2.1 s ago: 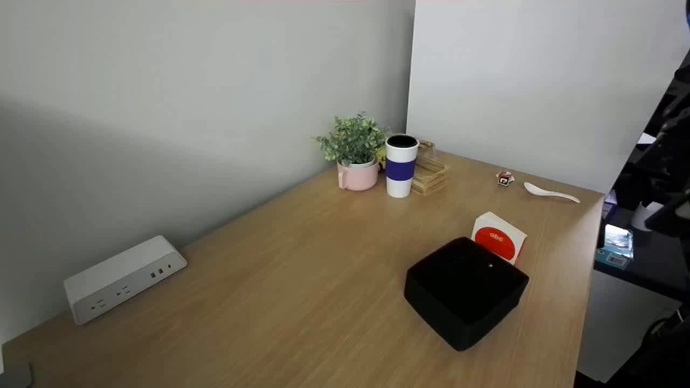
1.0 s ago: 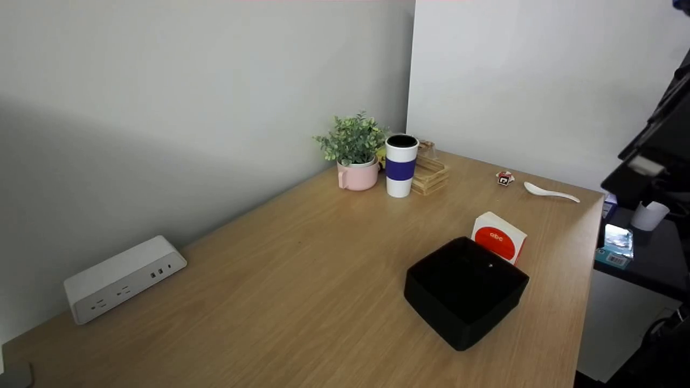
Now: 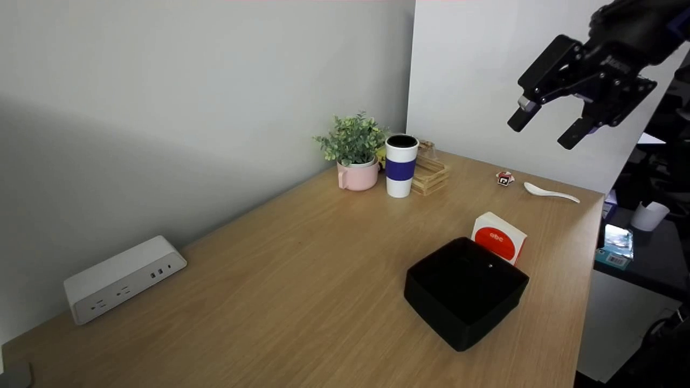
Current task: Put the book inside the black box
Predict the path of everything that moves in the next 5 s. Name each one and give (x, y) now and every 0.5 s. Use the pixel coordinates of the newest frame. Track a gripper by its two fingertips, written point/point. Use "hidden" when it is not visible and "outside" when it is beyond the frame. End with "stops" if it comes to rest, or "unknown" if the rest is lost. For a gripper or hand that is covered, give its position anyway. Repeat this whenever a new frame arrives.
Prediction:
gripper: (560, 142)/(515, 127) (573, 148)/(524, 148) (562, 157)/(518, 170) (555, 164)/(514, 177) (532, 194)/(497, 209) (525, 197)/(492, 213) (525, 212)/(492, 230) (518, 219)/(486, 238) (514, 220)/(481, 237) (512, 225)/(482, 240) (504, 233)/(491, 240)

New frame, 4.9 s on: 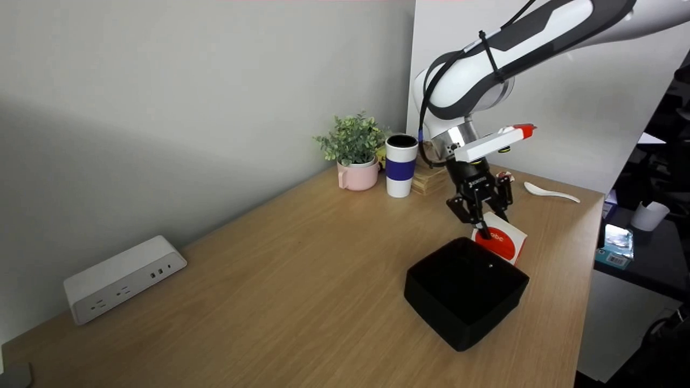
small white and red abc book: (497, 242) (509, 231) (521, 220) (530, 208) (523, 209) (514, 227) (507, 239) (500, 247) (495, 252) (493, 255) (491, 257)
gripper: (507, 231)/(489, 240) (498, 232)/(492, 234) (514, 213)/(508, 215) (535, 192)/(529, 195) (522, 194)/(516, 196) (516, 210)/(511, 212) (505, 233)/(500, 235) (497, 238)/(493, 240) (495, 240)/(490, 242) (493, 242)/(489, 244) (491, 244)/(486, 246)

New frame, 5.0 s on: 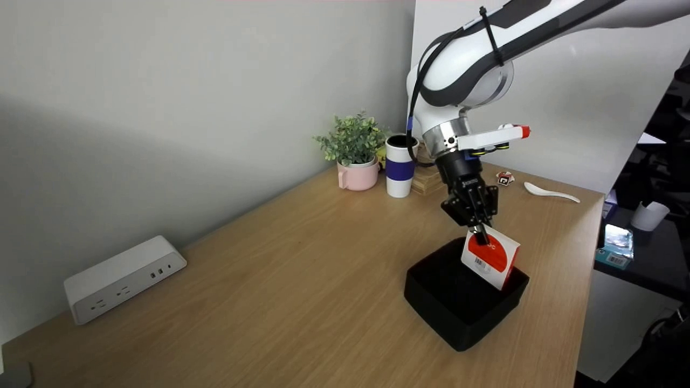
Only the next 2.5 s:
gripper: (491, 244)/(486, 246) (488, 245)/(483, 247) (490, 240)/(475, 247) (492, 228)/(462, 242) (491, 221)/(460, 234) (495, 202)/(463, 213)

